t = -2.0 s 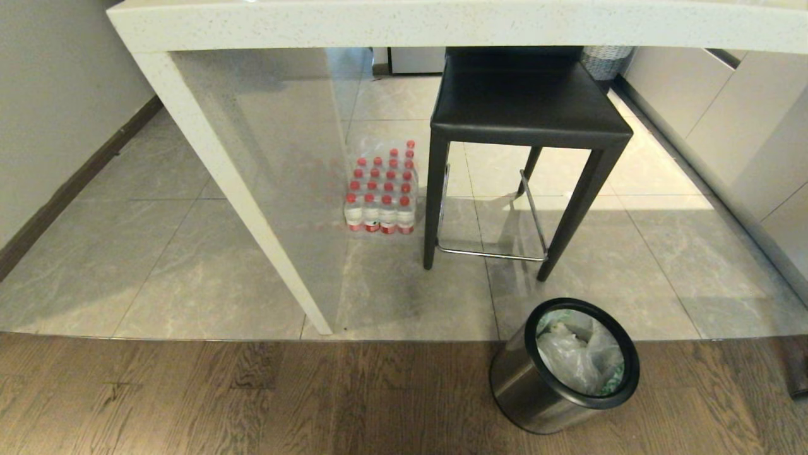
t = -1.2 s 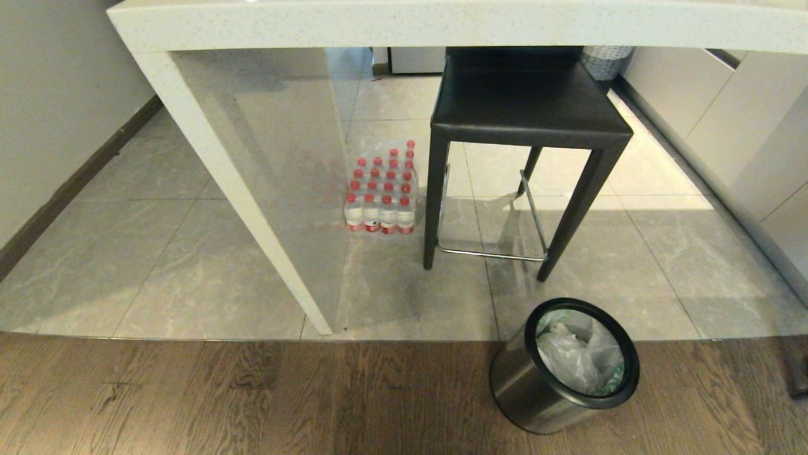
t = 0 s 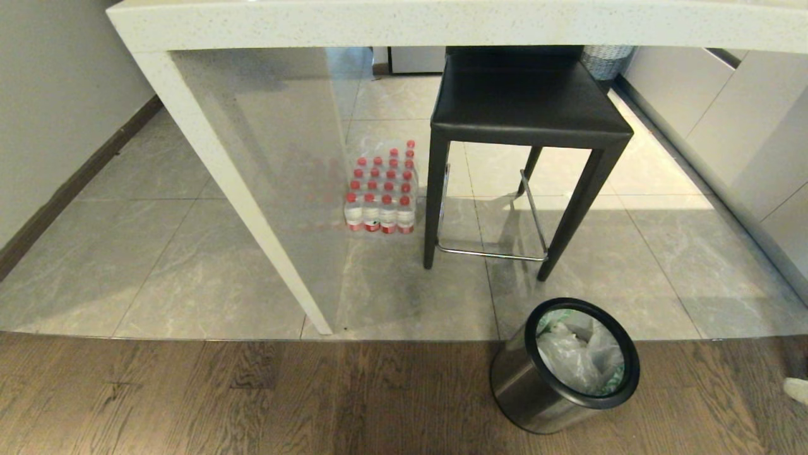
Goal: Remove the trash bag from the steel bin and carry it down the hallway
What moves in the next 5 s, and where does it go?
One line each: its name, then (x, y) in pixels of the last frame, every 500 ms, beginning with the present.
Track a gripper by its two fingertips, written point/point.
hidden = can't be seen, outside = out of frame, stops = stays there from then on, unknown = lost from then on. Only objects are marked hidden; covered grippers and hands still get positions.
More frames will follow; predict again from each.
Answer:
steel bin outer shell with black rim: (564, 367) (567, 358) (576, 343) (581, 339) (581, 339) (581, 339) (586, 342) (591, 345) (598, 335) (617, 321) (648, 296)
white trash bag with green print: (578, 354) (583, 348) (593, 340) (598, 337) (598, 337) (599, 338) (601, 340) (604, 343) (603, 339) (600, 334) (595, 332)
steel inner bucket with black base: hidden hidden hidden hidden hidden hidden hidden (582, 344) (577, 338) (572, 333) (570, 328)
robot's right gripper: (785, 376)/(787, 376) (757, 403)/(759, 404) (721, 400)/(722, 400) (679, 373)/(681, 374) (648, 348)/(671, 352) (635, 349)/(683, 359) (626, 340)/(658, 348) (649, 350)/(662, 353) (655, 327)/(667, 329) (680, 302)/(694, 304) (722, 265)/(738, 267)

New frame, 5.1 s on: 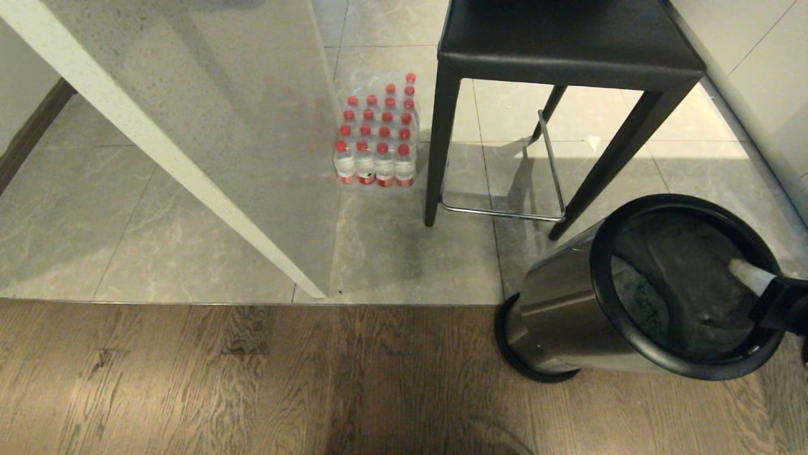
steel bin outer shell with black rim: (656, 288) (674, 296) (705, 329) (737, 327) (740, 297) (747, 290) (747, 310) (750, 322) (747, 341) (747, 352) (749, 357)
robot's right gripper: (732, 257)/(748, 259) (777, 260)/(793, 263) outside outside outside outside outside outside outside outside outside

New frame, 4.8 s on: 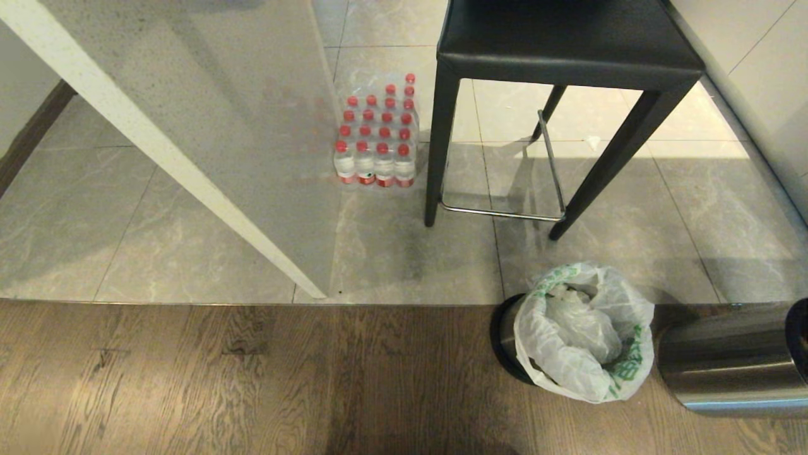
robot's right gripper: outside (764, 289)/(798, 306) (719, 354)/(721, 354) (651, 402)/(688, 393) (610, 395)/(660, 370) (576, 376)/(628, 347) (571, 363)/(624, 339) (576, 341)/(631, 322) (578, 340)/(634, 323) (576, 349)/(631, 333) (580, 343)/(620, 333)

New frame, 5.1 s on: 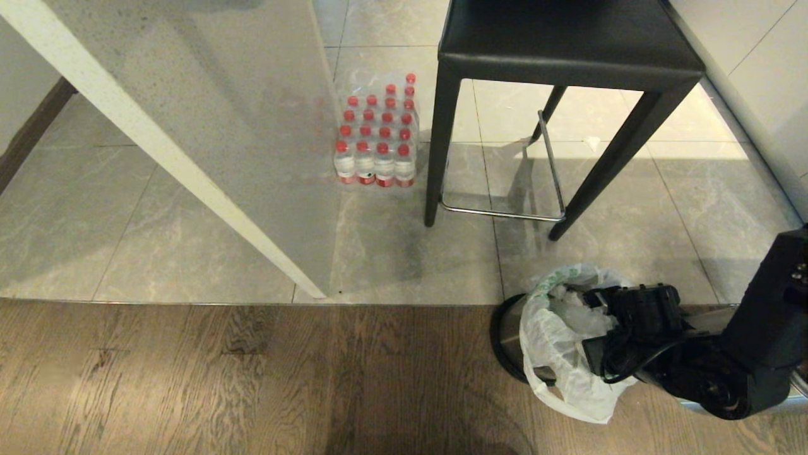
white trash bag with green print: (583, 343) (588, 341) (600, 334) (598, 335) (595, 336) (593, 338) (592, 339) (582, 336) (574, 335) stops
robot's right gripper: (581, 343)/(617, 333) (606, 326)/(607, 326) (641, 296)/(643, 296) (635, 301)/(636, 301) (626, 303)/(656, 302) (617, 305)/(667, 318) (600, 295)/(650, 317) (581, 272)/(631, 293) (565, 272)/(616, 289) (555, 278)/(607, 292) (547, 302)/(601, 312)

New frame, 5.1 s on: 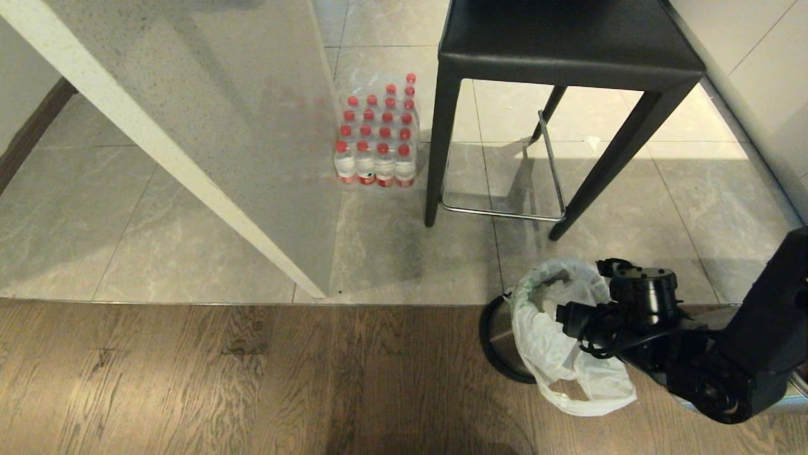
white trash bag with green print: (574, 336) (574, 336) (574, 336) (574, 336) (574, 336) (574, 336) (574, 335) (574, 334) (574, 335) (583, 332) (606, 326)
robot's right gripper: (546, 303)/(601, 313) (557, 291)/(612, 302) (564, 332)/(624, 338) (569, 335)/(630, 334) (574, 328)/(634, 330) (570, 326)/(628, 329) (562, 322)/(618, 325) (555, 317)/(608, 321) (566, 320)/(592, 323) (588, 311)/(590, 311) (626, 300)/(628, 301)

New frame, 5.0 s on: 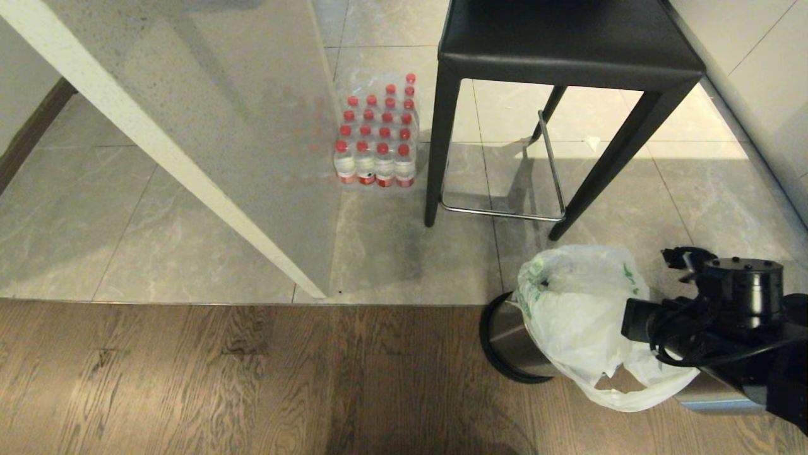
steel bin outer shell with black rim: (749, 355) (749, 355) hidden (749, 355) (749, 355) (749, 355) (749, 355) (746, 356) (740, 362) (736, 372) (733, 384)
white trash bag with green print: (606, 326) (652, 325) (718, 348) (750, 415) (728, 420) (717, 424) (717, 426) (717, 428) (717, 430) (717, 434) (717, 438)
steel inner bucket with black base: (554, 325) (554, 325) (554, 325) (554, 325) (554, 325) (554, 325) (554, 325) (552, 329) (547, 341) (541, 357) (536, 372)
robot's right gripper: (626, 300)/(628, 301) (681, 283)/(683, 284) (797, 320)/(799, 321) outside outside stops

